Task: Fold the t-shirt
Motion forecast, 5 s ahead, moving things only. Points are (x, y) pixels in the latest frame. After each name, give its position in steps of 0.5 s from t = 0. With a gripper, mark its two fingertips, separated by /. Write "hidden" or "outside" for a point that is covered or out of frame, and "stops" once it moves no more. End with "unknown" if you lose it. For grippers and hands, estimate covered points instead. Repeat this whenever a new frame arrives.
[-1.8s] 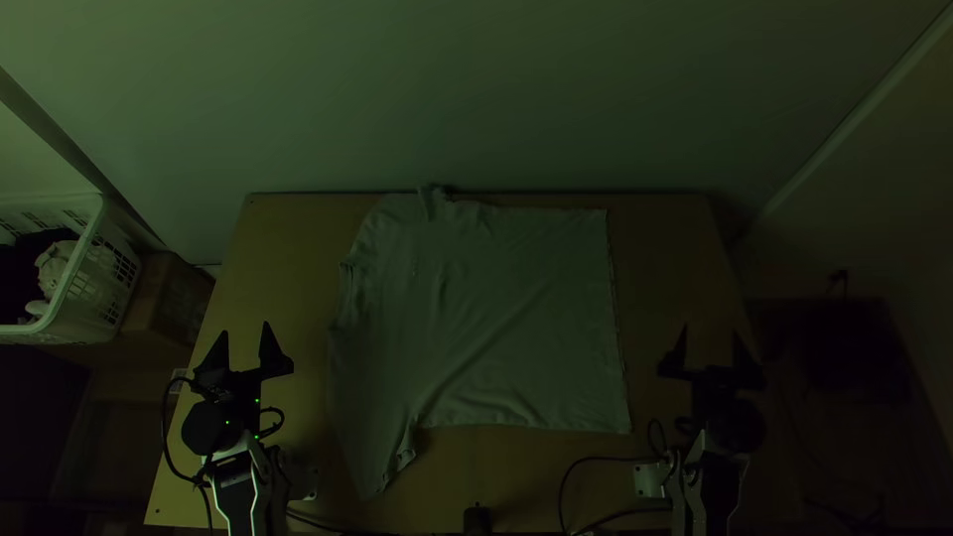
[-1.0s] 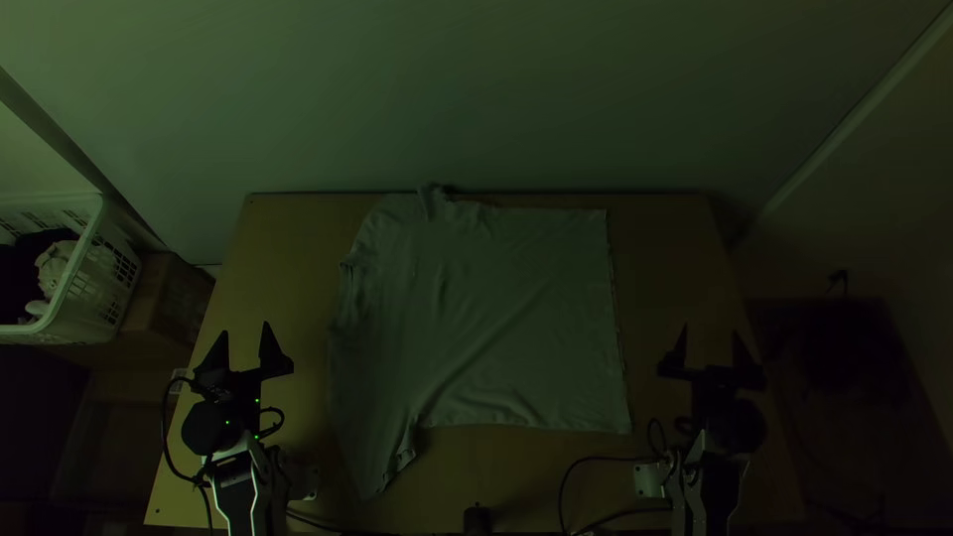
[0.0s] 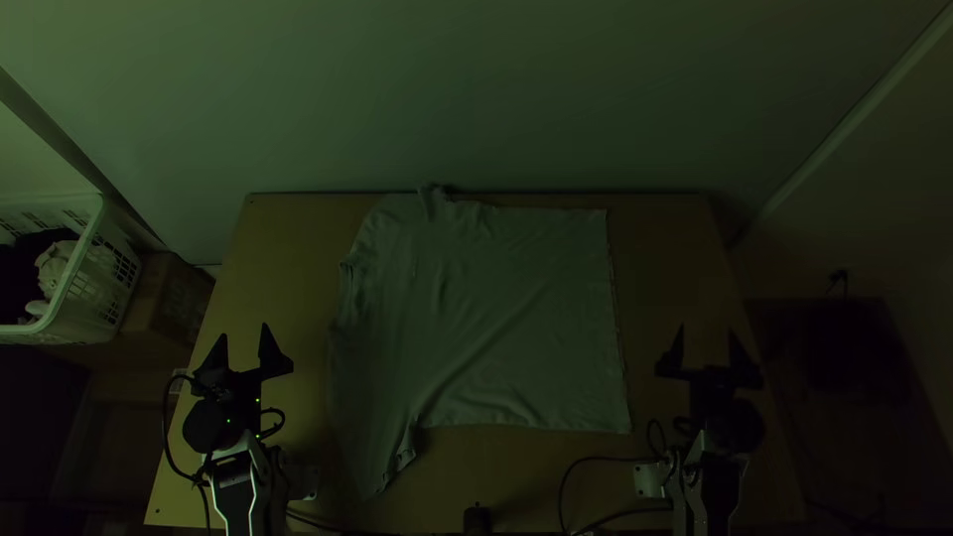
robot's left gripper: (226, 335)/(272, 323) (217, 320)/(267, 313) (180, 271)/(239, 264) (167, 168)/(229, 165) (225, 114)/(280, 114) (287, 138)/(331, 137) (330, 167)/(367, 166) (354, 194)/(387, 193) (356, 205)/(388, 206) stops
robot's right gripper: (679, 323)/(730, 329) (696, 306)/(756, 311) (709, 255)/(776, 255) (721, 164)/(790, 163) (676, 118)/(735, 115) (640, 141)/(687, 141) (607, 158)/(648, 160) (593, 177)/(631, 180) (593, 180)/(631, 185) (594, 183)/(631, 190) (592, 194)/(626, 204)

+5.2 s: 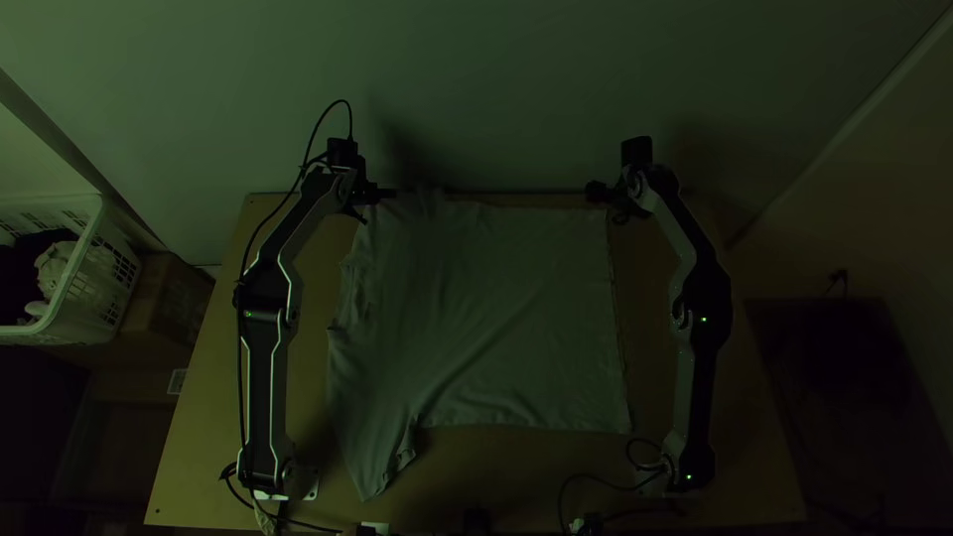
light gray t-shirt: (471, 325) (471, 325) (471, 325) (471, 325) (471, 326) (471, 331) (470, 339) (469, 348) stops
robot's left gripper: (354, 191)/(388, 193) (353, 192)/(387, 194) (350, 193)/(385, 195) (340, 192)/(375, 191) (341, 210)/(371, 209) (351, 216)/(351, 216) (341, 234)/(341, 234) (338, 269)/(338, 269) (321, 297)/(359, 296) (321, 304)/(360, 307) (304, 356)/(345, 362)
robot's right gripper: (593, 197)/(626, 207) (587, 205)/(618, 216) (583, 206)/(614, 217) (585, 203)/(618, 211) (591, 199)/(626, 205) (595, 213)/(632, 218) (600, 233)/(639, 238) (601, 265)/(641, 268) (603, 292)/(642, 296) (611, 287)/(653, 292) (622, 316)/(669, 319)

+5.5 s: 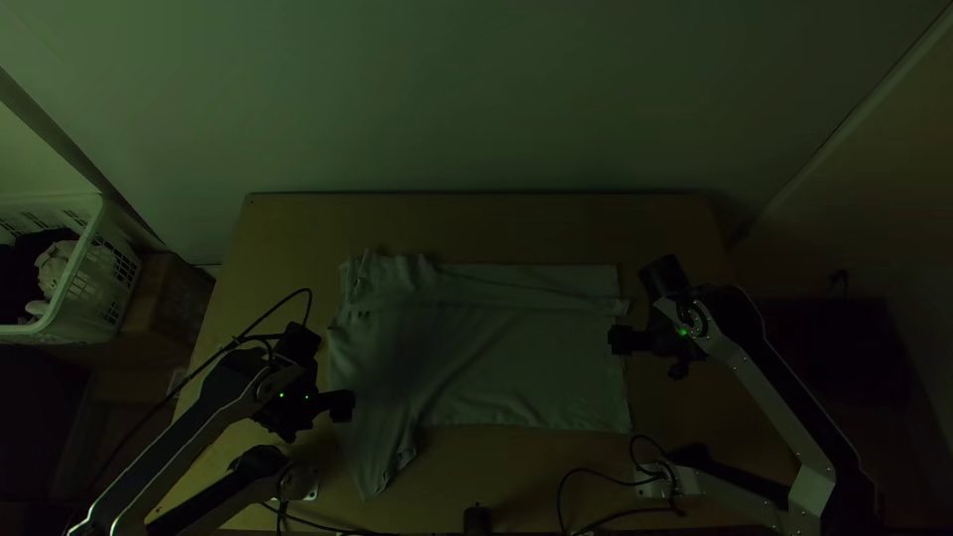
light gray t-shirt: (469, 353) (469, 353) (469, 353) (469, 352) (468, 350) (466, 348) (465, 339) (466, 317) (469, 304) stops
robot's left gripper: (306, 424)/(350, 417) (314, 435)/(359, 429) (321, 435)/(365, 433) (327, 422)/(370, 425) (325, 406)/(368, 407) (318, 398)/(361, 398) (311, 372)/(354, 370) (301, 336)/(343, 332) (313, 303)/(347, 300) (319, 280)/(357, 275) (328, 260)/(359, 250)
robot's right gripper: (618, 347)/(665, 349) (614, 357)/(661, 360) (609, 370)/(654, 374) (608, 406)/(652, 407) (607, 424)/(650, 423) (602, 428)/(643, 426) (602, 393)/(643, 393) (605, 345)/(646, 349) (601, 298)/(639, 303) (593, 273)/(629, 278) (603, 268)/(640, 274)

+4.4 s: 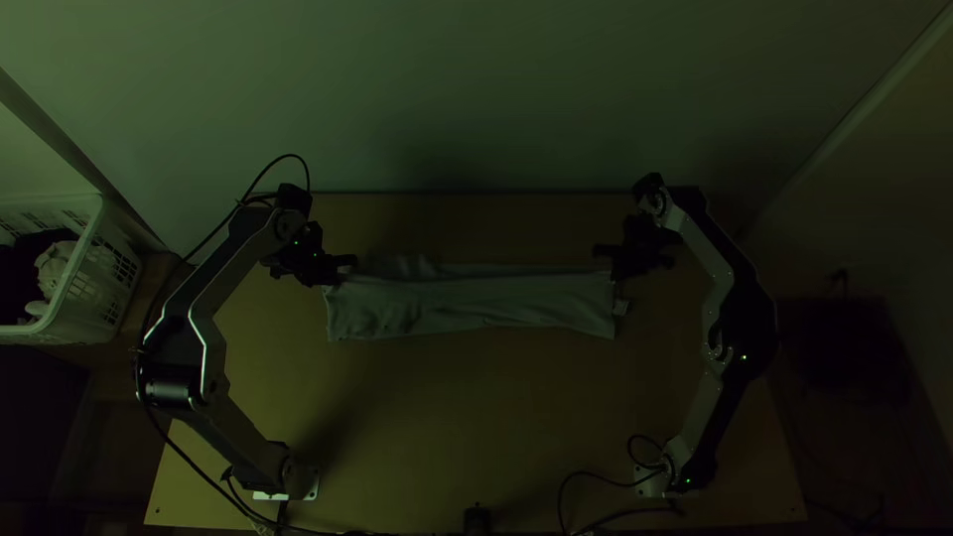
light gray t-shirt: (469, 298) (471, 296) (471, 296) (471, 296) (463, 296) (422, 297) (382, 298) (337, 298) (350, 292) (385, 293) (401, 294)
robot's left gripper: (314, 285)/(353, 281) (329, 260)/(362, 251) (325, 285)/(348, 273) (325, 307)/(346, 298) (356, 300)/(377, 295) (358, 304)/(387, 296) (293, 304)/(324, 292) (203, 297)/(242, 289) (252, 270)/(296, 276) (321, 262)/(365, 275) (380, 269)/(419, 284)
robot's right gripper: (594, 276)/(630, 281) (600, 271)/(637, 276) (614, 248)/(652, 256) (617, 252)/(656, 259) (617, 257)/(657, 264) (611, 272)/(651, 279) (608, 283)/(647, 290) (618, 288)/(658, 296) (636, 296)/(675, 307) (652, 308)/(692, 322) (655, 318)/(695, 333)

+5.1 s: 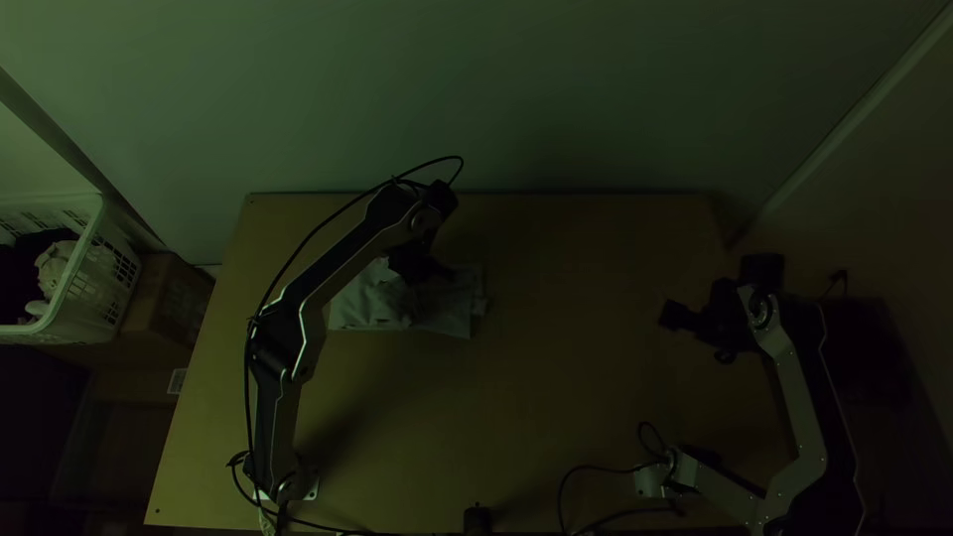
robot's left gripper: (391, 270)/(430, 287) (467, 269)/(503, 287) (459, 261)/(497, 279) (367, 187)/(415, 197) (248, 193)/(302, 193) (166, 227)/(225, 215) (188, 284)/(244, 274) (205, 318)/(257, 307) (227, 332)/(274, 321) (228, 333)/(275, 322) unknown
robot's right gripper: (655, 319)/(695, 333) (642, 334)/(680, 347) (647, 296)/(687, 307) (669, 217)/(722, 217) (691, 166)/(751, 168) (723, 180)/(791, 180) (710, 270)/(777, 268) (675, 312)/(731, 311) (656, 322)/(705, 323) (660, 322)/(709, 324) unknown

